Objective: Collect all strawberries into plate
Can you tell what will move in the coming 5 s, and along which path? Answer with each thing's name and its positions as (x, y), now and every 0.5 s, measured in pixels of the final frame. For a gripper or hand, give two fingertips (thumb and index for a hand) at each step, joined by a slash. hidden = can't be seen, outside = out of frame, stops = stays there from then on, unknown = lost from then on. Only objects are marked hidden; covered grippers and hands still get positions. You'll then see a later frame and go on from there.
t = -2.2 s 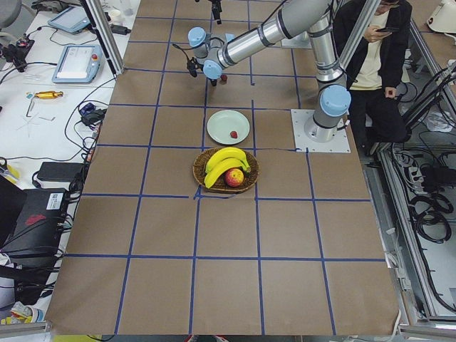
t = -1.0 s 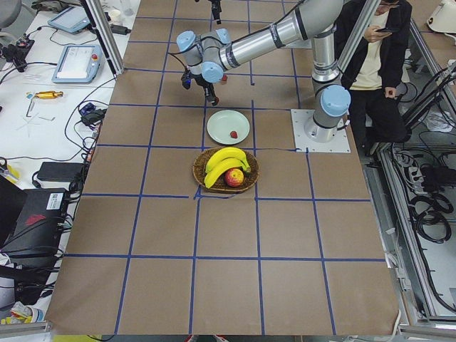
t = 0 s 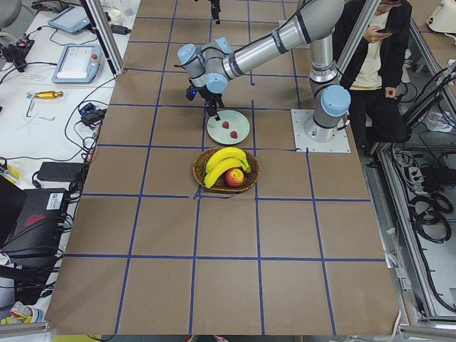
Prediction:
red strawberry: hidden hidden (224, 78) (224, 78) (224, 78) (224, 78) (224, 78) (223, 78) (224, 94) (225, 109) (222, 116)
robot's left gripper: (220, 120)/(223, 110) (212, 109)/(214, 97) (216, 96)/(214, 84) (221, 83)/(217, 70) (223, 81)/(221, 69) (224, 82)/(222, 72) (225, 81)/(224, 77) (222, 78)/(221, 74) (218, 91)/(218, 86) (225, 111)/(226, 107) (219, 118)/(220, 110)

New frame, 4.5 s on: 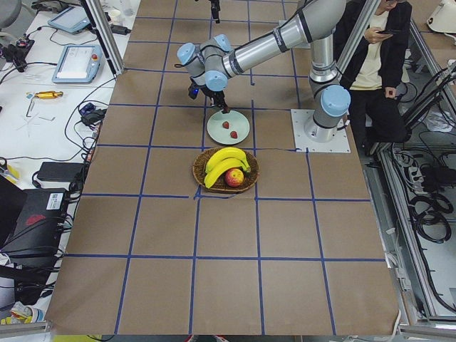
red strawberry: (225, 110) (222, 117) (220, 118) stops
black smartphone: (389, 32) (389, 32) (389, 32) (389, 32) (388, 32) (386, 31) (384, 30) (380, 39) (384, 53) (392, 63) (399, 73)
hand on the left: (381, 29)/(392, 35) (381, 29)/(392, 35) (381, 29)/(393, 35) (381, 29)/(393, 35) (380, 29)/(392, 35) (378, 28)/(390, 34) (376, 28)/(387, 34) (375, 35)/(383, 42) (381, 48)/(385, 57) (390, 57)/(393, 67) (397, 66)/(397, 77)
hand on the right: (386, 96)/(390, 98) (386, 96)/(390, 98) (386, 96)/(390, 98) (386, 96)/(390, 98) (391, 83)/(396, 84) (404, 52)/(409, 52) (416, 22)/(422, 20) (423, 4)/(430, 1) outside outside outside
robot's left gripper: (225, 112)/(226, 108) (218, 118)/(219, 109) (202, 111)/(205, 99) (192, 104)/(195, 92) (197, 100)/(202, 88) (215, 80)/(217, 66) (214, 72)/(216, 59) (210, 72)/(212, 60) (210, 69)/(212, 56) (215, 69)/(215, 55) (215, 69)/(215, 55)
robot's right gripper: (219, 24)/(220, 12) (219, 23)/(220, 12) (218, 24)/(220, 12) (218, 23)/(220, 11) (219, 24)/(222, 12) (217, 18)/(221, 6) (216, 7)/outside (218, 8)/outside (219, 12)/(220, 1) (219, 8)/outside (220, 8)/outside

